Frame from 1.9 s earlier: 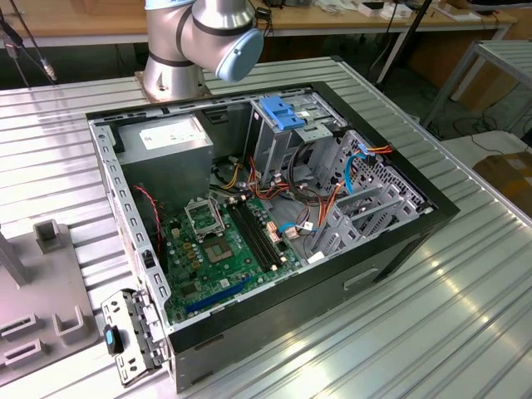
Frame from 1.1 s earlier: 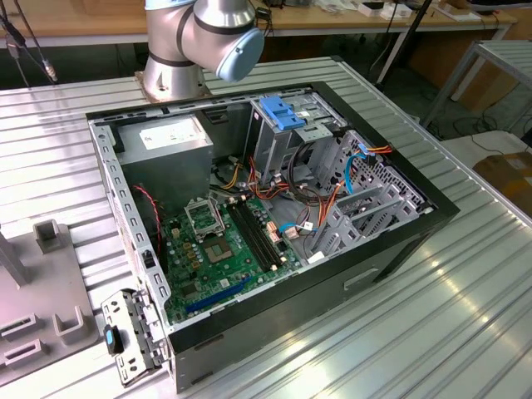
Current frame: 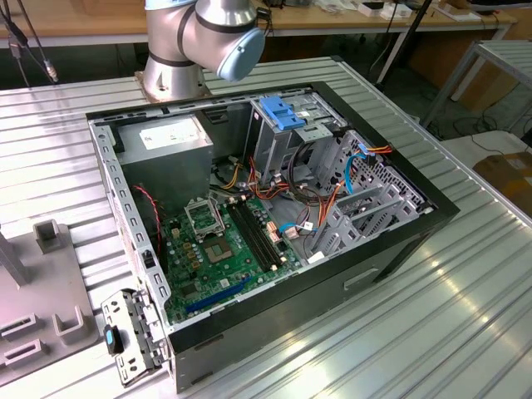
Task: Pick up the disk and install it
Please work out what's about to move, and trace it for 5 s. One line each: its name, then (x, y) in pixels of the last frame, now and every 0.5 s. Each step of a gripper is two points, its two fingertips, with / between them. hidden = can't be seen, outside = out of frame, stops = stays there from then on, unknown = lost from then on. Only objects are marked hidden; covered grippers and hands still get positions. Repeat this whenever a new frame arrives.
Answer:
hard disk in blue caddy: hidden hidden (4, 127) (8, 113) (12, 99) (16, 87) (21, 78) (29, 71) (38, 67) (51, 66) (68, 64)
gripper: outside outside outside outside outside outside outside outside outside outside (26, 21)/(30, 35)

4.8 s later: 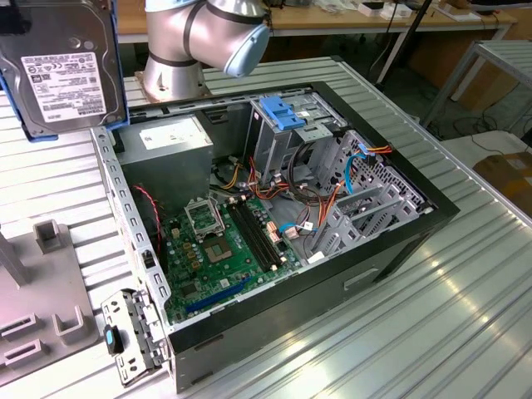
hard disk in blue caddy: (60, 65) (81, 64) (102, 63) (118, 62) (137, 61) (160, 67) (187, 69) (197, 73) (201, 83) (207, 91) (214, 98)
gripper: (16, 21)/(19, 35) (42, 20)/(47, 34) (67, 19)/(73, 33) (88, 19)/(94, 32) (108, 18)/(115, 31) (127, 29)/(135, 42) (163, 31)/(172, 44) (171, 37)/(180, 49) (176, 49)/(184, 62) (181, 54)/(190, 67) (188, 62)/(198, 76)

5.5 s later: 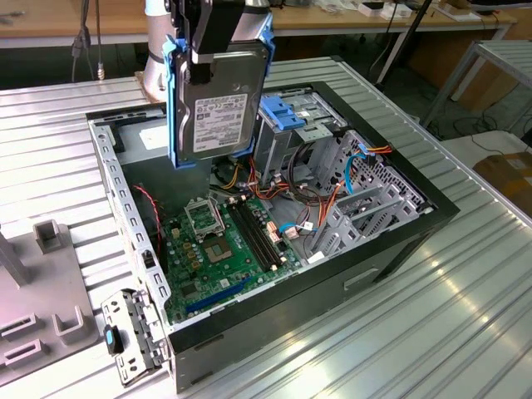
hard disk in blue caddy: (219, 104) (222, 104) (224, 105) (224, 105) (232, 103) (244, 102) (252, 111) (262, 119) (275, 128) (288, 137) (306, 141)
gripper: (193, 67)/(203, 82) (197, 68)/(206, 82) (197, 68)/(207, 82) (197, 68)/(207, 82) (205, 67)/(215, 81) (222, 67)/(232, 80) (229, 76)/(240, 90) (235, 84)/(247, 98) (247, 98)/(259, 113) (268, 104)/(281, 120) (292, 101)/(306, 116)

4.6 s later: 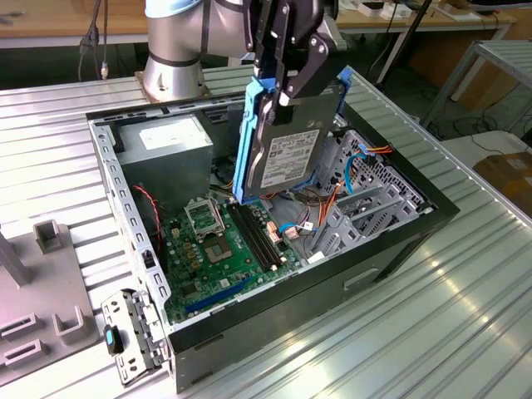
hard disk in blue caddy: (290, 139) (310, 141) (330, 143) (350, 145) (365, 145) (379, 142) (387, 144) (391, 149) (392, 155) (389, 161) (387, 165)
gripper: (273, 104)/(287, 119) (296, 100)/(310, 115) (313, 104)/(327, 119) (331, 114)/(346, 129) (368, 110)/(384, 123) (374, 109)/(389, 122) (381, 114)/(397, 128) (386, 119)/(402, 133) (387, 125)/(403, 139) (385, 130)/(401, 144) (384, 133)/(399, 147)

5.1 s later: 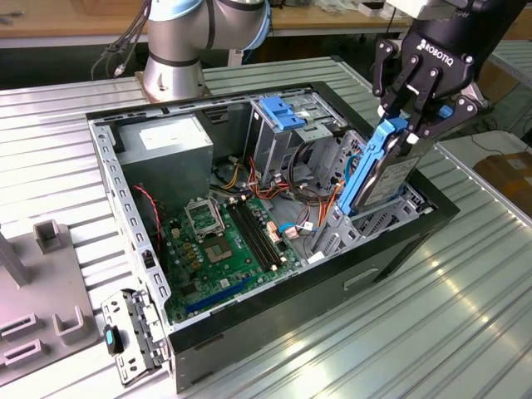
hard disk in blue caddy: (387, 166) (384, 170) (381, 177) (376, 187) (370, 197) (367, 204) (364, 210) (361, 216) (359, 220) stops
gripper: (384, 135)/(399, 149) (383, 140)/(398, 154) (378, 152)/(392, 166) (372, 167)/(385, 181) (368, 175)/(381, 189) (364, 183)/(376, 197) (360, 190)/(372, 204) (360, 190)/(373, 205) (359, 189)/(374, 206) (362, 189)/(375, 204) (376, 193)/(377, 194)

